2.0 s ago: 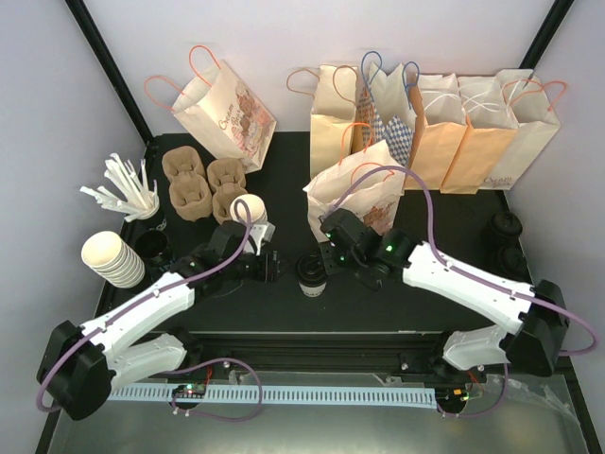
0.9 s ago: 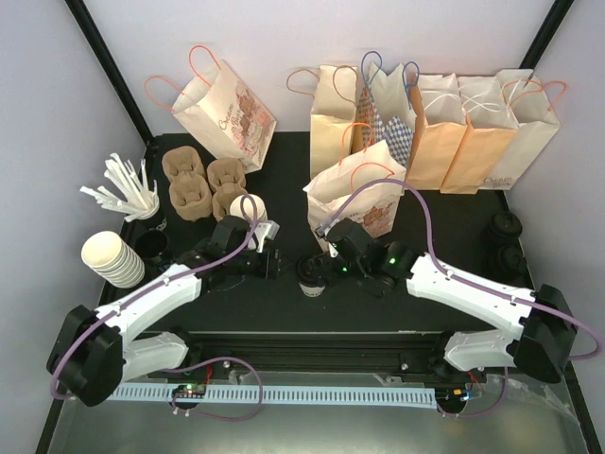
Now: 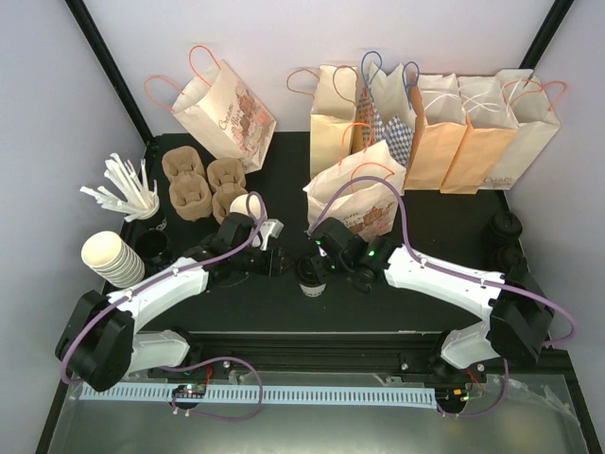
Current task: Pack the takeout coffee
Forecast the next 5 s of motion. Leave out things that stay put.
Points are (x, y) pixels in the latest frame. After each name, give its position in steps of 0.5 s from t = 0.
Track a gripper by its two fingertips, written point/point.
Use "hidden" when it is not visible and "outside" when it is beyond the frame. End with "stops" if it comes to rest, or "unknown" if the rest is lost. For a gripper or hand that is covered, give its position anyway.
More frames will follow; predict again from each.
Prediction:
coffee cup with black lid: (312, 275) (312, 275) (311, 275) (307, 274) (302, 272) stops
left gripper: (297, 260)/(297, 266) (297, 260)/(297, 266) (296, 260)/(296, 265) (295, 258)/(295, 264) (293, 257)/(293, 263) (289, 262)/(288, 268) (285, 261)/(284, 266) (286, 252)/(285, 258) (288, 249)/(287, 255) (286, 252)/(286, 257) (283, 256)/(283, 261)
right gripper: (306, 267)/(309, 273) (306, 266)/(309, 273) (307, 265)/(310, 271) (307, 262)/(309, 269) (304, 261)/(307, 268) (302, 262)/(305, 268) (309, 270)/(311, 276) (309, 274)/(310, 280) (308, 272)/(309, 279) (312, 265)/(312, 271) (315, 256)/(315, 263)

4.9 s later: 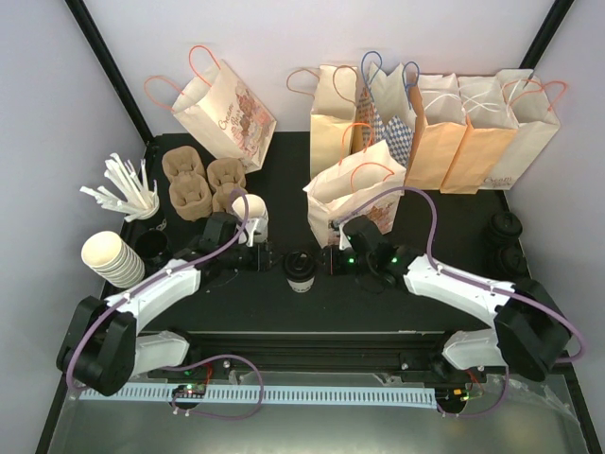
coffee cup with black lid: (300, 270) (299, 271) (300, 273) (302, 276) (302, 278) (302, 278) (302, 277) (302, 275) (302, 274) (307, 273) (312, 274)
right gripper: (315, 256)/(315, 263) (317, 253)/(317, 260) (318, 256)/(318, 263) (320, 264)/(320, 270) stops

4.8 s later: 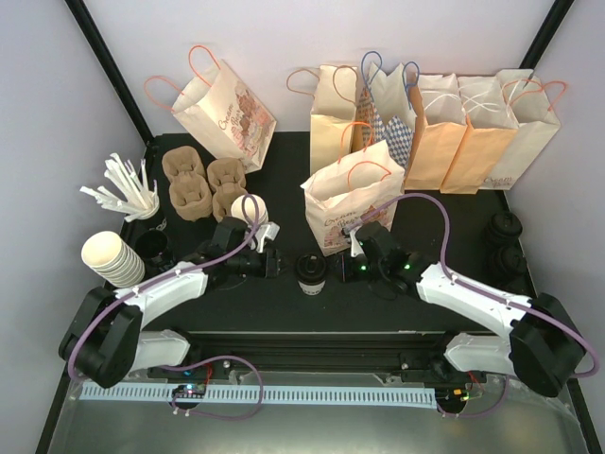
coffee cup with black lid: (311, 273) (313, 274) (315, 274) (315, 274) (314, 275) (314, 275) (314, 276) (314, 277) (336, 265) (395, 243) (430, 230)
left gripper: (291, 262)/(291, 268) (290, 262)/(290, 268) (287, 260)/(286, 265) (280, 254)/(279, 260) (277, 252)/(276, 258) (278, 252)/(277, 258) (278, 253)/(277, 259) (279, 254)/(278, 260) (277, 256)/(276, 262) (262, 242)/(260, 252) (249, 228)/(247, 241)
right gripper: (327, 265)/(327, 271) (315, 261)/(318, 271) (306, 261)/(313, 274) (299, 264)/(311, 284) (297, 266)/(311, 288) (296, 267)/(311, 288) (296, 268)/(311, 289) (295, 269)/(311, 291) (318, 259)/(333, 282) (381, 236)/(388, 258) (418, 220)/(418, 240)

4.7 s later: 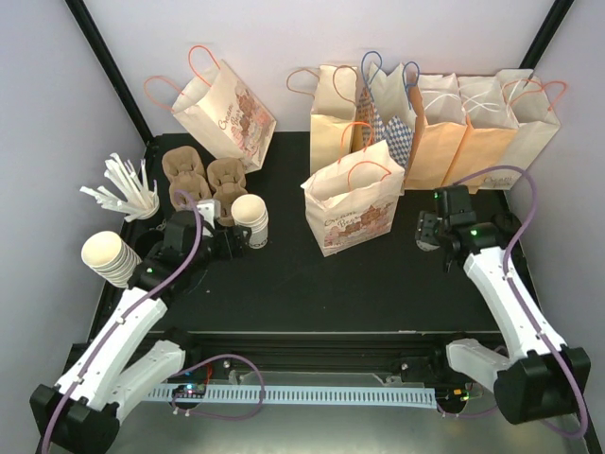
left gripper: (251, 230)/(249, 242) (247, 226)/(246, 240) (243, 223)/(243, 238) (240, 219)/(240, 235) (241, 215)/(242, 229) (241, 209)/(239, 221) (240, 207)/(235, 216) (240, 208)/(233, 215) (241, 210)/(233, 217) (242, 211)/(234, 217) (239, 206)/(234, 210)
right gripper: (419, 224)/(419, 244) (417, 216)/(417, 236) (416, 208)/(415, 229) (414, 201)/(413, 223) (403, 230)/(399, 248) (399, 238)/(395, 254) stops

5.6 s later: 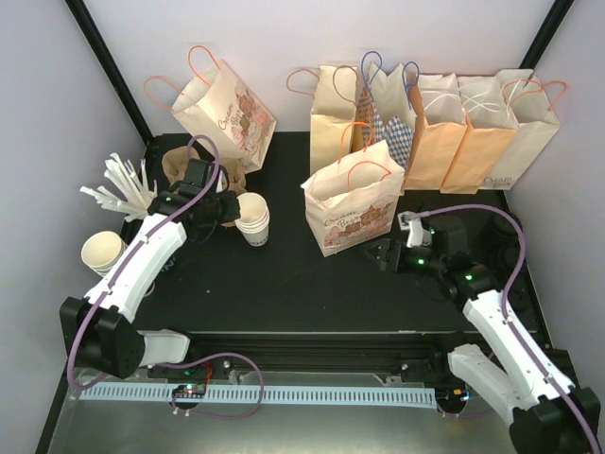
short stack of white paper cups: (252, 221) (251, 232) (251, 242) (251, 248) stops
single white paper cup: (251, 214) (250, 225) (250, 235) (250, 241) (250, 242) (250, 243) (251, 243) (251, 244) (248, 233) (228, 209) (270, 233)
left gripper: (240, 209)/(235, 213) (236, 219)/(232, 222) (235, 228)/(231, 230) (235, 233)/(231, 235) (235, 235)/(231, 237) (235, 236)/(231, 237) (236, 236)/(231, 238) (236, 236)/(231, 238) (232, 227)/(228, 229) (209, 204)/(206, 207) (249, 221)/(246, 226)
right gripper: (367, 245)/(365, 253) (311, 248)/(309, 253) (265, 235)/(264, 240) (266, 236)/(264, 242) (269, 241)/(267, 246) (267, 247)/(265, 253) (266, 245)/(265, 251) (267, 244)/(266, 250) (265, 244)/(264, 250) (276, 232)/(275, 237) (324, 232)/(324, 241)

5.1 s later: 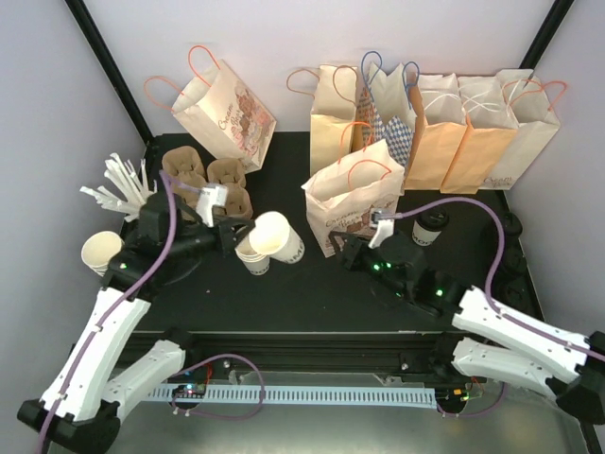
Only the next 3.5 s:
single white paper cup: (277, 237) (316, 278) (326, 279) stops
left gripper: (255, 224)/(252, 229) (302, 259)/(298, 263) (315, 265)/(311, 268) (307, 269)/(302, 275) (285, 275)/(278, 292) (289, 277)/(280, 294) (289, 273)/(279, 289) (286, 269)/(277, 284)
right gripper: (331, 233)/(331, 242) (355, 252)/(355, 261) (354, 265)/(354, 275) stops

